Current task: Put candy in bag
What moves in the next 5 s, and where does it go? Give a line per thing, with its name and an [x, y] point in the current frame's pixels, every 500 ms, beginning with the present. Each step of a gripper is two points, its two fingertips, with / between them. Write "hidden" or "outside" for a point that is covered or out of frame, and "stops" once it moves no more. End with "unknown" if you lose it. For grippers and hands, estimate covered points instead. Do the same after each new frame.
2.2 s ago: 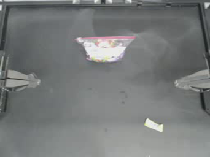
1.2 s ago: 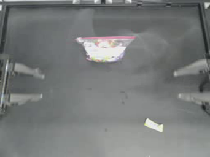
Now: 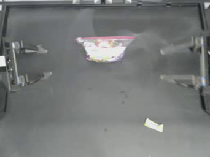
left gripper: [47, 51]/[52, 73] [47, 53]/[51, 75] [46, 55]/[50, 76] [43, 56]/[47, 77] stops
right gripper: [161, 52]/[161, 77] [135, 41]/[135, 65] [109, 29]/[109, 52] [92, 29]/[93, 47] [88, 30]/[88, 47] [83, 32]/[84, 46] [79, 33]/[80, 46] [79, 34]/[79, 46] [79, 35]/[79, 45] [78, 36]/[78, 45] [78, 38]/[78, 44]

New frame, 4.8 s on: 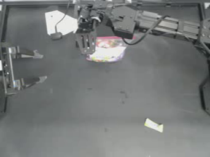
left gripper: [43, 57]/[47, 77] [43, 57]/[47, 78] [42, 58]/[46, 78] [42, 58]/[46, 78] [42, 58]/[46, 78] [45, 55]/[49, 74] [52, 48]/[58, 67] [59, 41]/[66, 59] [63, 37]/[70, 55] [66, 35]/[74, 52] [69, 34]/[77, 51]

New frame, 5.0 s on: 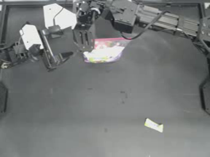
left gripper: [69, 34]/[77, 51] [70, 34]/[78, 51] [71, 34]/[78, 49] [71, 35]/[77, 49] [71, 35]/[76, 48] [71, 37]/[76, 47] [71, 38]/[75, 46] [71, 39]/[74, 45] [72, 41]/[74, 44] [72, 42]/[73, 45] [72, 43]/[73, 45]

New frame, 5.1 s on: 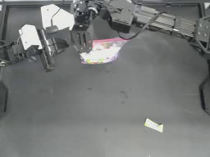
clear zip bag with pink seal: [100, 51] [100, 52] [100, 52] [100, 52] [100, 52] [100, 52] [100, 52] [100, 52] [102, 51] [106, 51] [109, 56]
left gripper: [72, 43]/[73, 45] [73, 45]/[74, 47] [74, 46]/[75, 47] [74, 46]/[75, 47] [74, 46]/[75, 47] [74, 46]/[75, 47] [74, 46]/[75, 47] [75, 46]/[75, 47] [76, 45]/[77, 47] [78, 44]/[79, 46] [80, 48]/[80, 50]
right gripper: [73, 42]/[73, 44] [76, 43]/[76, 46] [80, 45]/[80, 47] [86, 45]/[86, 47] [97, 44]/[97, 46] [105, 43]/[105, 46] [114, 42]/[114, 45] [123, 41]/[123, 43] [128, 39]/[128, 42] [132, 38]/[132, 40] [137, 42]/[137, 45]

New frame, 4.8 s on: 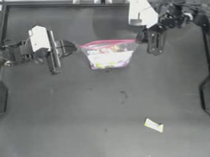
clear zip bag with pink seal: [109, 54] [109, 61] [108, 73] [107, 82] [107, 85] [107, 88] [109, 90] [110, 91] stops
left gripper: [80, 47]/[81, 49] [79, 53]/[79, 54] [78, 64]/[78, 65] [78, 74]/[78, 76] [80, 79]/[80, 81] [82, 84]/[82, 85] [88, 87]/[88, 88] [92, 89]/[92, 90] [93, 91]/[93, 93] [95, 92]/[95, 94] [96, 93]/[96, 95]
right gripper: [136, 40]/[136, 42] [139, 48]/[139, 51] [138, 61]/[138, 63] [137, 72]/[137, 74] [134, 77]/[134, 79] [131, 83]/[131, 85] [132, 86]/[132, 88] [131, 88]/[131, 90] [130, 90]/[130, 92] stops

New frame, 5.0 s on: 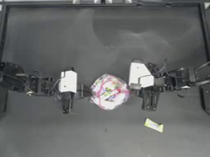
candy in white and green wrapper: [154, 125] [154, 125] [154, 125] [154, 125] [154, 125] [154, 125] [154, 125] hidden hidden [138, 112] [125, 101]
right gripper: [130, 91]/[130, 94] [139, 95]/[139, 105] [148, 99]/[148, 116] [152, 103]/[152, 124] [150, 108]/[150, 127] [148, 114]/[147, 130] [148, 118]/[147, 131] [149, 123]/[149, 129] [150, 124]/[149, 127] [144, 116]/[144, 119] [128, 101]/[128, 104]

